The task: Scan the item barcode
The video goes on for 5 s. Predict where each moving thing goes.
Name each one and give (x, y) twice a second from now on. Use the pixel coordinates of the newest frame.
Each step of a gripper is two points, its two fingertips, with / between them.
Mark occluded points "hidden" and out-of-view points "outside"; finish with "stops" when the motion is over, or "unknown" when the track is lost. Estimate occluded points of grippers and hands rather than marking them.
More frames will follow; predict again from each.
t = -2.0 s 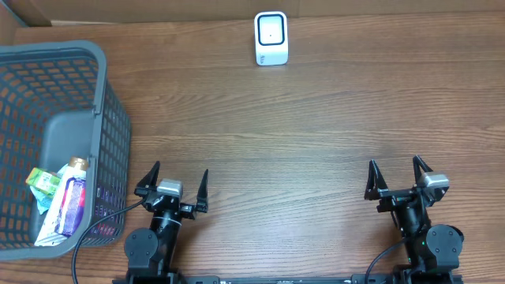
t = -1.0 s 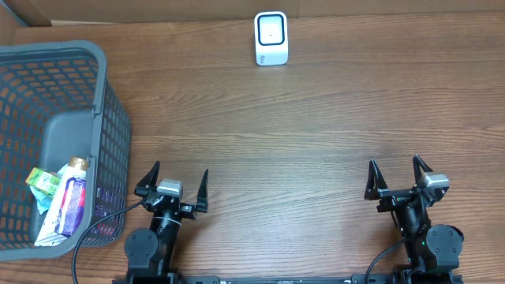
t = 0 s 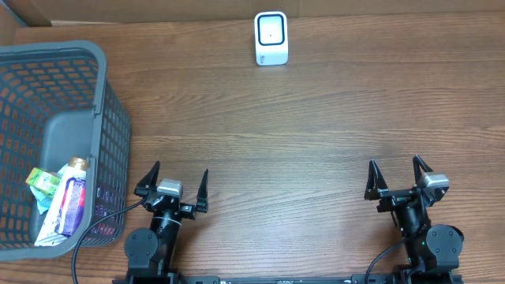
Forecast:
robot's left gripper: (161, 163)/(203, 171) (161, 163)/(203, 171) (161, 163)/(203, 171) (153, 157)/(199, 167) (129, 137)/(183, 148) (108, 120)/(167, 125) (124, 112)/(178, 118) (73, 149)/(125, 127) (19, 194)/(54, 148) (38, 215)/(65, 170) (52, 216)/(75, 177)
robot's right gripper: (372, 161)/(412, 157) (372, 161)/(412, 157) (372, 161)/(412, 157) (373, 161)/(416, 153) (393, 155)/(442, 145) (389, 140)/(436, 136) (377, 136)/(420, 132) (371, 137)/(412, 134) (365, 134)/(404, 133) (362, 134)/(401, 135) (361, 134)/(400, 135)

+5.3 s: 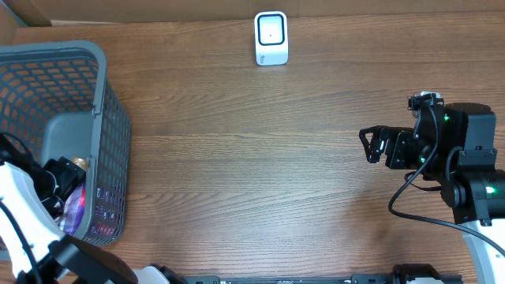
purple packet: (77, 207) (74, 207) (63, 200) (92, 154) (149, 130) (228, 142) (256, 150) (246, 138) (237, 130) (232, 127) (231, 126)
robot's left gripper: (63, 210)/(86, 180) (88, 195)/(89, 194) (67, 182)/(68, 181) (26, 123)/(26, 123) (142, 114)/(143, 114) (242, 125)/(243, 124) (236, 135)/(273, 127) (210, 83)/(243, 84) (178, 82)/(178, 82) (37, 145)/(73, 118) (25, 198)/(52, 163)

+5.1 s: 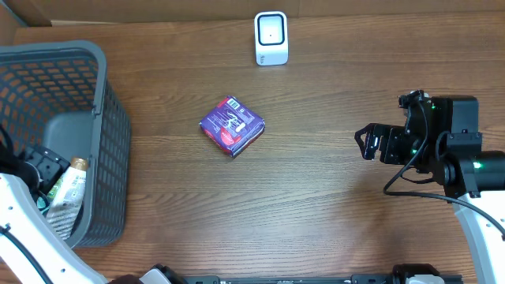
white tube with gold cap: (63, 204) (63, 204) (63, 204) (65, 201) (60, 163) (49, 103) (151, 101) (239, 112) (249, 132) (248, 138) (249, 138)
robot's left gripper: (33, 203)/(59, 170) (52, 204)/(81, 174) (51, 196)/(81, 172) (70, 192)/(87, 181) (74, 179)/(74, 179) (14, 99)/(14, 99) (139, 92)/(139, 92) (242, 102)/(243, 102) (284, 149)/(285, 149) (269, 138)/(269, 138) (175, 102)/(180, 100)

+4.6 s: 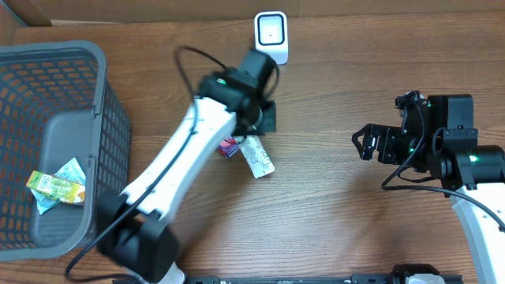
green and yellow pouch: (56, 188) (56, 188) (56, 188) (56, 188) hidden hidden hidden hidden (33, 87) (194, 75) (290, 124)
robot's left gripper: (260, 125)/(260, 125) (134, 114)/(155, 104) (8, 195)/(43, 146) (38, 205)/(62, 165) (66, 207)/(90, 177) (75, 204)/(90, 186) (77, 197)/(84, 187) (80, 192)/(80, 191) (49, 104)/(49, 104) (212, 86)/(213, 85) (298, 140)/(299, 140)

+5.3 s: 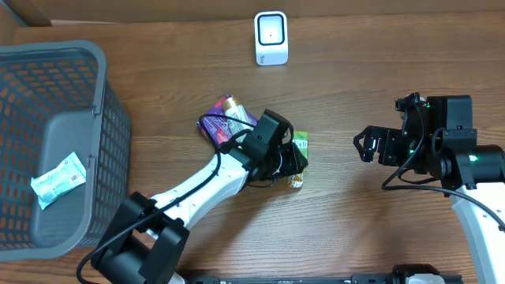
light teal packet: (58, 180) (58, 180) (58, 180) (58, 180) (58, 180) (58, 180) (58, 180) (61, 173) (63, 130) (66, 75) (221, 93)
robot's left gripper: (293, 166)/(302, 163) (289, 130)/(317, 130) (106, 106)/(155, 85) (16, 189)/(39, 144) (41, 187)/(58, 148) (55, 194)/(72, 158) (68, 199)/(82, 166) (76, 178)/(76, 177) (88, 137)/(88, 136) (78, 67)/(79, 67) (224, 107)/(225, 107)

